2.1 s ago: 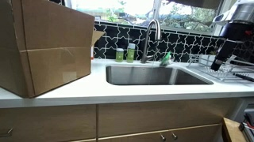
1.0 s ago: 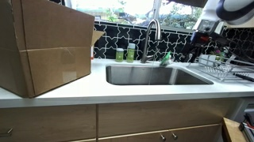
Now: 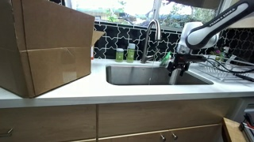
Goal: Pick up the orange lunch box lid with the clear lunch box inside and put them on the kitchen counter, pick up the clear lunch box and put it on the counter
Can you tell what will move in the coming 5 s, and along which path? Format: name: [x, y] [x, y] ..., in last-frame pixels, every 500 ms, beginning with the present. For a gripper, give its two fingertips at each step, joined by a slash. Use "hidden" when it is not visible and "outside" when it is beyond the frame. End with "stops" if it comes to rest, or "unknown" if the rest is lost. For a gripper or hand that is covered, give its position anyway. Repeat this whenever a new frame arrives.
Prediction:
orange lunch box lid: hidden hidden hidden hidden hidden hidden hidden hidden hidden [168, 81] [176, 78]
clear lunch box: hidden hidden hidden hidden hidden hidden hidden hidden hidden [170, 80] [177, 75]
gripper: [180, 76]/[170, 76] [180, 82]/[170, 83] [175, 89]/[165, 90] [173, 92]/[163, 93] [172, 94]/[162, 94] [170, 95]/[163, 96] [168, 96]/[164, 96] [167, 96]/[166, 96] [168, 90]/[167, 90] [172, 82]/[171, 82] [180, 79]/[179, 79]

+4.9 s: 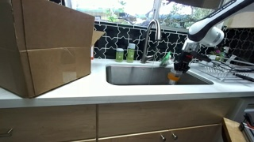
orange lunch box lid: [173, 77] [183, 80] [188, 86] [189, 86] [188, 86] [187, 86] stops
clear lunch box: [175, 75] [184, 77] [189, 82] [190, 83] [190, 83] [189, 82] [189, 80] [184, 79] [179, 77] [174, 80] [172, 83]
gripper: [177, 78]/[176, 78] [186, 81]/[186, 81] [192, 85]/[191, 85] [192, 86]/[191, 86] [194, 84]/[188, 84] [192, 81]/[190, 81] [192, 80]/[191, 80] [191, 76]/[191, 75] [184, 71]/[183, 71] [177, 82]/[176, 82] [175, 82]/[172, 82]

